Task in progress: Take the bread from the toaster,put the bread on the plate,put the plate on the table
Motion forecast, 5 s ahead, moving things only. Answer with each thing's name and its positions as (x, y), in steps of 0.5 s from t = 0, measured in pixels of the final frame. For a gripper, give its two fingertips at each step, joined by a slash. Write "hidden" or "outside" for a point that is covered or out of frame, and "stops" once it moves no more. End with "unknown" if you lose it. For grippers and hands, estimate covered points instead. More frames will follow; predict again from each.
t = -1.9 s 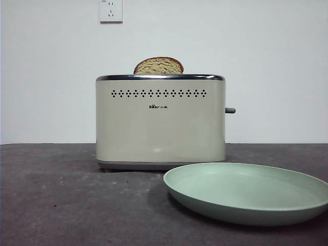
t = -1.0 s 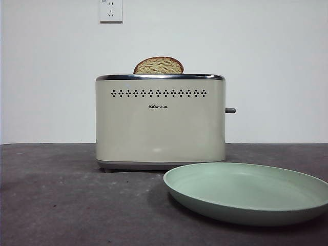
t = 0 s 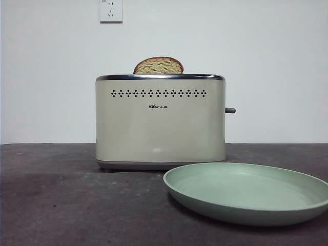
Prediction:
slice of bread: (159, 90) (159, 90) (159, 90) (159, 90) (159, 90) (159, 90) (159, 90) (159, 69) (148, 25) (120, 0) (77, 6)
left gripper: outside outside outside (94, 12)/(109, 0) (123, 37)/(140, 25) (139, 59)/(158, 51) (151, 68)/(162, 66) (154, 45)/(159, 44) (152, 24)/(156, 23) outside outside
right gripper: outside outside outside outside outside outside outside outside outside (313, 71)/(327, 82) (300, 100)/(322, 110)

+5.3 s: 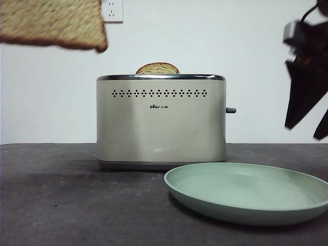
slice of bread: (52, 12) (32, 16) (32, 15) (60, 9) (99, 45) (140, 104) (142, 125) (133, 175) (141, 190) stops
light green plate: (248, 193) (248, 193) (246, 194) (210, 164) (172, 140) (136, 123) (139, 129) (131, 176) (143, 194) stops
left gripper: outside outside outside outside outside (126, 81)/(151, 51) (130, 55)/(150, 28) outside outside outside outside
right gripper: (288, 128)/(316, 138) (284, 174)/(304, 180) (290, 185)/(295, 185) (259, 148)/(265, 149) (230, 123)/(235, 124) (204, 109)/(208, 111) (205, 113)/(210, 115) (195, 153)/(200, 153) (202, 182)/(210, 184) (205, 93)/(225, 107) outside

